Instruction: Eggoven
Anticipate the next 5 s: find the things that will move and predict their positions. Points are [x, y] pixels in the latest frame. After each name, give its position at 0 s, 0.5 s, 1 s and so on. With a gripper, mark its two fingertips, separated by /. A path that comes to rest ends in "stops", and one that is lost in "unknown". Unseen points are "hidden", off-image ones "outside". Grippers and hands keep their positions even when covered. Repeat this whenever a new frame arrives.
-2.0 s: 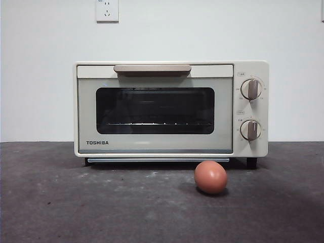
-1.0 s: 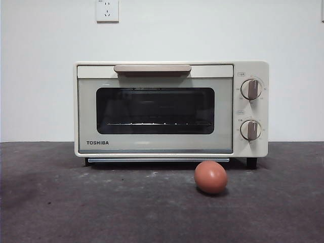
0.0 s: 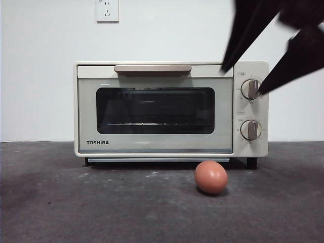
brown egg: [211, 177] [211, 177] [213, 177] [220, 137] [267, 16] hidden hidden hidden hidden hidden [222, 40]
toaster oven door with window: [155, 109] [155, 109] [155, 109] [155, 109] [155, 109] [155, 109] [155, 109] [155, 108] [153, 120] [151, 158] [150, 164]
left gripper: outside outside outside [16, 9]/[19, 5] [89, 21]/[92, 17] [130, 43]/[133, 40] [149, 65]/[152, 63] [160, 67]/[163, 64] [176, 93]/[180, 90] [149, 35]/[154, 32] outside
right gripper: [223, 71]/[259, 94] [198, 146]/[236, 155] [192, 184]/[227, 183] [200, 148]/[233, 144] [239, 23]/[269, 37] outside outside outside outside outside [198, 46]/[229, 54]

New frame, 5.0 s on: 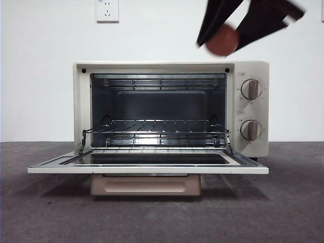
brown egg: [222, 40] [192, 96] [193, 117] [196, 119] [196, 119] [196, 119] [196, 119] [196, 119] [196, 109] [193, 112] [192, 113]
toaster oven door with window: [150, 164] [150, 164] [150, 164] [150, 164] [150, 164] [150, 164] [150, 164] [150, 164] [154, 123] [156, 111] [156, 109]
left gripper: outside outside outside outside outside [16, 39]/[20, 35] [35, 137]/[38, 134] [54, 182]/[58, 178] [80, 141]/[82, 137] [87, 84]/[88, 80] [69, 45]/[71, 41]
right gripper: [198, 46]/[229, 54] [175, 102]/[203, 103] [177, 123]/[203, 122] [181, 129]/[206, 128] [182, 114]/[211, 116] [207, 17]/[243, 27] outside outside outside outside outside

